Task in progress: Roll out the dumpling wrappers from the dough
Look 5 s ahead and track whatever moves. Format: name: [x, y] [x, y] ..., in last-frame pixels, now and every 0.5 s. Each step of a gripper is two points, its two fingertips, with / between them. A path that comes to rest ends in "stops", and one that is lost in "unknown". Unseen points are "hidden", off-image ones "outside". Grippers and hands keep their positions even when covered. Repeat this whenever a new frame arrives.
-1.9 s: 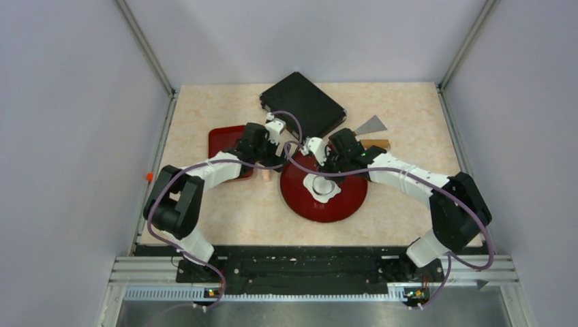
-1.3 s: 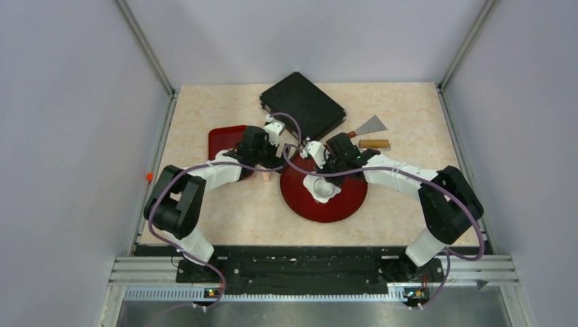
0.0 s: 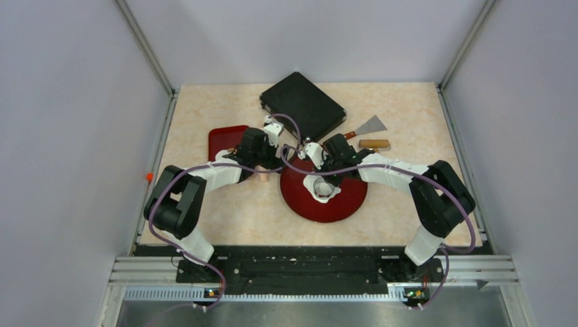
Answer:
robot's right gripper: [327, 180]/[327, 180] [327, 185]/[328, 181] [320, 186]/[330, 166] [318, 195]/[328, 175] [319, 196]/[329, 177] [319, 197]/[329, 179] [320, 196]/[328, 181] stops

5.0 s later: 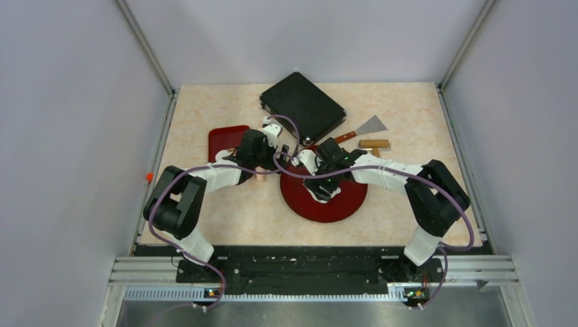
robot's left gripper: [265, 152]/[285, 162] [265, 152]/[285, 162] [265, 152]/[285, 162] [270, 152]/[289, 162] [278, 156]/[289, 162] [284, 160]/[287, 163] stops
robot's right gripper: [319, 198]/[326, 184] [317, 200]/[323, 186] [317, 200]/[323, 186] [317, 200]/[323, 186] [317, 200]/[323, 186] [317, 200]/[323, 186] [318, 200]/[323, 186] [320, 202]/[325, 188] [321, 203]/[326, 189] [321, 210]/[328, 191] [321, 203]/[326, 180]

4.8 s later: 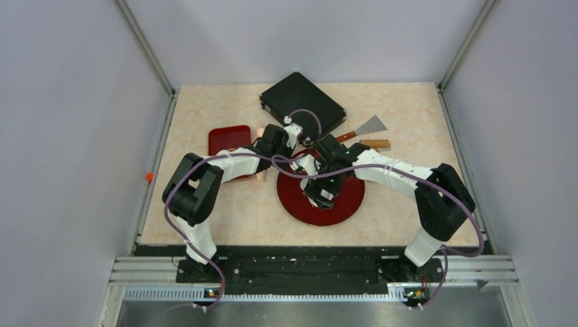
robot's right gripper: [320, 207]/[327, 187] [325, 203]/[322, 177] [321, 206]/[313, 181] [321, 201]/[316, 177] [321, 205]/[318, 181] [320, 202]/[318, 179] [321, 203]/[320, 181] stops

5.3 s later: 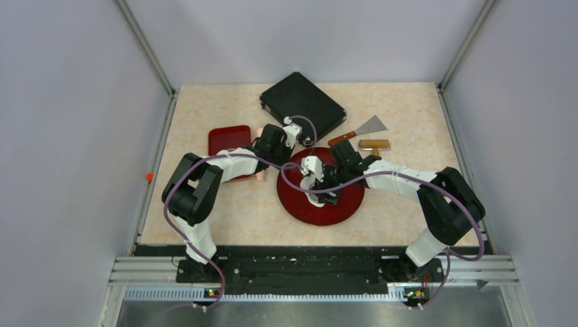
metal scraper with wooden handle: [360, 130] [360, 130] [360, 130] [360, 130] [360, 130] [360, 130] [360, 131] [360, 130] [361, 126] [372, 112] [377, 99]
robot's left gripper: [287, 161]/[287, 161] [287, 161]/[287, 161] [285, 161]/[287, 162] [273, 159]/[286, 167] [272, 158]/[286, 165] [272, 158]/[286, 165] [272, 158]/[285, 165] [272, 157]/[285, 164] [271, 157]/[285, 164] [271, 146]/[285, 155] [271, 111]/[286, 123]
robot's right gripper: [319, 200]/[322, 184] [323, 207]/[327, 185] [330, 187]/[334, 161] [353, 139]/[357, 117] [352, 135]/[350, 116] [353, 147]/[348, 131] [352, 146]/[348, 135] [349, 141]/[349, 140] [351, 132]/[351, 130] [366, 119]/[366, 117] [368, 92]/[370, 90]

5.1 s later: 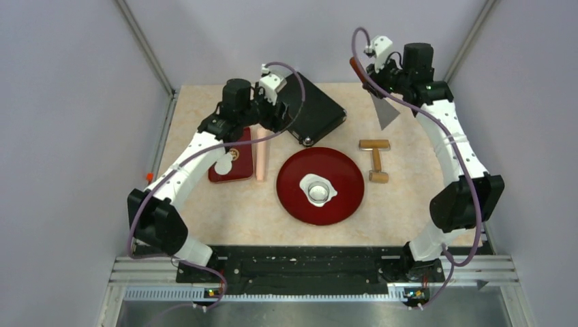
metal scraper with wooden handle: [376, 95] [350, 113] [331, 125] [328, 128] [332, 144] [335, 158] [336, 156] [336, 154] [336, 152] [346, 134] [348, 138]
robot's left gripper: [278, 108]/[293, 120] [307, 134]/[321, 144] [319, 149]/[329, 158] [317, 156]/[317, 156] [307, 165]/[307, 165] [311, 176]/[311, 176] [313, 175]/[313, 175] [313, 172]/[313, 172] [315, 169]/[315, 169] [303, 157]/[310, 166] [270, 144]/[287, 154]
robot's right gripper: [365, 84]/[367, 83] [346, 105]/[347, 106] [331, 113]/[332, 113] [326, 115]/[336, 116] [343, 150]/[345, 132] [341, 152]/[342, 136] [340, 145]/[342, 131] [340, 144]/[341, 134] [339, 143]/[339, 142] [341, 139]/[341, 137] [356, 146]/[357, 144]

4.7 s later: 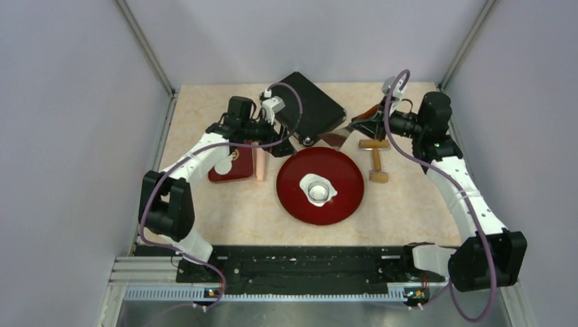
metal scraper with wooden handle: [349, 128] [347, 146] [345, 164] [343, 179] [339, 178] [335, 178] [334, 177] [333, 176] [334, 176] stops
robot's left gripper: [283, 141]/[296, 152] [264, 155]/[282, 164] [268, 159]/[284, 166] [276, 163]/[282, 166] stops
robot's right gripper: [350, 123]/[351, 122] [355, 166]/[356, 164] [343, 176]/[344, 174] [335, 174]/[336, 173] [328, 168]/[329, 166] [327, 170]/[327, 169] [327, 169]/[328, 168] [327, 169]/[328, 168] [323, 173]/[324, 171] [332, 173]/[332, 171] [326, 174]/[327, 172]

